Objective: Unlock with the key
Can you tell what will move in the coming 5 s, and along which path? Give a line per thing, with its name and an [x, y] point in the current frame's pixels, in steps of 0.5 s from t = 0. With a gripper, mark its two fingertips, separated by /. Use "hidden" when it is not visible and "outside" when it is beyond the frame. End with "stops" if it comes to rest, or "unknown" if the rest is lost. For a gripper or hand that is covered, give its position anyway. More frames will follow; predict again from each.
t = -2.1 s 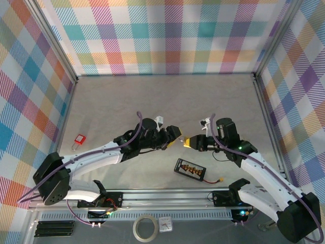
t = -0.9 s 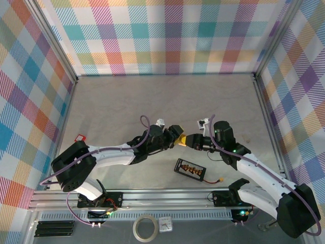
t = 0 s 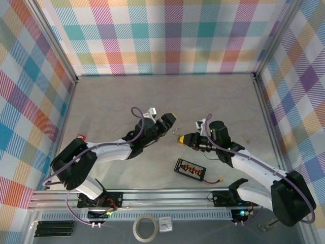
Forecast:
brass padlock: [179, 136] [181, 133] [182, 130] stops
robot's left gripper: [171, 123]/[175, 116] [150, 117]/[159, 111] [135, 125]/[146, 121] [128, 131]/[140, 126] [123, 133]/[136, 127] [115, 133]/[132, 128] [108, 130]/[128, 128] [121, 129]/[139, 131] [124, 128]/[142, 129] stops
robot's right gripper: [181, 140]/[182, 140] [181, 136]/[182, 137] [182, 128]/[184, 129] [180, 126]/[183, 132] [182, 127]/[189, 140] [192, 133]/[208, 140] [207, 143]/[226, 148] [235, 140]/[250, 153] [243, 145]/[253, 158] [245, 138]/[254, 147] [245, 137]/[253, 145]

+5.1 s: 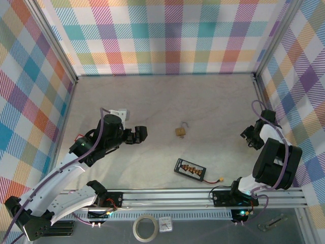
small keys on a ring: [247, 139] [247, 139] [247, 139] [247, 139] [247, 139] [246, 140] [245, 140] [234, 130] [219, 126] [208, 123] [205, 121]
robot's left gripper: [126, 128]/[144, 129] [129, 133]/[146, 134] [137, 133]/[154, 135] [140, 134]/[155, 136] [140, 135]/[156, 137] [141, 136]/[156, 138] [141, 136]/[157, 138] [150, 134]/[163, 133] [174, 129]/[181, 123] [195, 130]/[200, 126] [199, 132]/[203, 129]
robot's right gripper: [245, 137]/[253, 144] [245, 136]/[253, 144] [246, 139]/[254, 145] [245, 142]/[251, 146] [248, 136]/[253, 140] [247, 138]/[250, 141] [248, 139]/[248, 139] [238, 126]/[239, 127] [220, 121]/[220, 121] [213, 119]/[213, 119] [207, 118]/[207, 119]

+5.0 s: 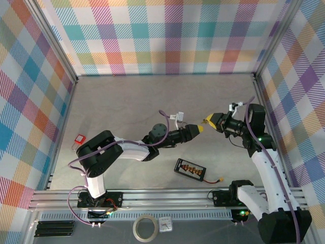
small keys on a ring: [205, 121] [201, 123] [199, 123] [199, 124] [198, 126] [198, 129] [199, 131] [198, 132] [198, 129] [197, 131] [196, 133]
robot's left gripper: [199, 132]/[203, 129] [201, 128]/[204, 126] [200, 128]/[202, 125] [199, 128]/[201, 125] [197, 130]/[200, 128] [196, 131]/[198, 129] [197, 130]/[198, 128] [197, 130]/[198, 128] [192, 132]/[194, 129] [196, 130]/[197, 126] [197, 128]/[199, 125]
robot's right gripper: [207, 118]/[207, 119] [201, 122]/[202, 122] [200, 122]/[200, 122] [199, 122]/[199, 122] [198, 124]/[198, 125] [200, 126]/[200, 126] [201, 129]/[201, 129] [201, 130]/[201, 131] [201, 127]/[201, 127] [197, 129]/[197, 129] [197, 128]/[197, 128]

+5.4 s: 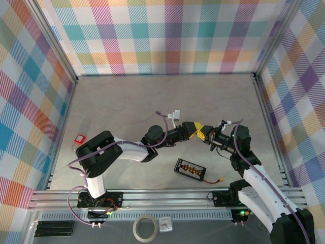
small keys on a ring: [196, 135] [195, 138] [196, 139] [197, 138] [199, 139] [201, 141] [199, 144] [194, 146] [194, 148] [195, 150] [196, 153]
robot's left gripper: [200, 129]/[201, 126] [200, 136]/[201, 133] [199, 137]/[200, 136] [199, 138]/[200, 137] [199, 139]/[200, 139] [200, 142]/[200, 142] [197, 145]/[197, 145] [191, 150]/[191, 150] [191, 151]/[191, 151] [193, 152]/[193, 152] [194, 154]/[194, 154]
robot's right gripper: [197, 129]/[197, 129] [197, 129]/[197, 129] [198, 130]/[198, 130] [199, 130]/[199, 130] [201, 130]/[201, 131] [203, 135]/[203, 135] [202, 133]/[207, 136] [197, 142]/[200, 140] [196, 147]/[198, 145] [195, 148]/[196, 147] [196, 149]/[196, 149]

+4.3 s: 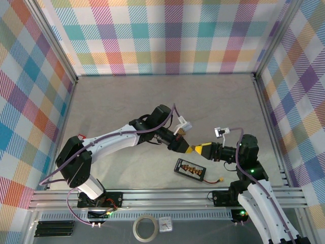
small keys on a ring: [194, 149] [196, 152] [196, 153] [196, 152] [196, 151] [196, 151] [195, 153] [195, 154] stops
robot's right gripper: [196, 148]/[197, 147] [196, 149]/[196, 148] [197, 149]/[197, 149] [197, 148]/[197, 148] [197, 148]/[197, 148] [196, 150]/[197, 149] [195, 151]/[195, 151] [195, 151]/[195, 151] [195, 152]/[195, 152] [195, 153]/[195, 153] [195, 155]/[195, 155]

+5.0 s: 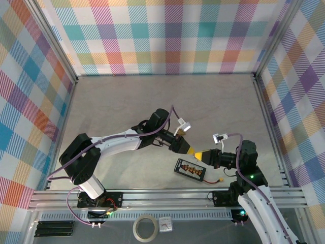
small keys on a ring: [195, 157] [196, 146] [193, 136] [196, 140] [199, 144] [200, 146] [202, 148] [203, 150] stops
red padlock: hidden [79, 141] hidden [79, 141] [79, 141] [81, 140] [90, 135] [105, 138] stops
robot's left gripper: [193, 151]/[193, 152] [156, 122]/[165, 121] [101, 132]/[118, 123] [83, 135]/[98, 129] [79, 137]/[90, 129] [78, 135]/[89, 127] [93, 129]/[103, 122] [103, 134]/[113, 126] [100, 135]/[113, 131] [100, 137]/[112, 136] [101, 137]/[113, 136]
robot's right gripper: [195, 155]/[195, 155] [198, 147]/[198, 147] [197, 136]/[197, 136] [199, 140]/[199, 140] [202, 145]/[202, 144] [203, 147]/[203, 147] [205, 148]/[205, 148] [206, 150]/[206, 150] stops

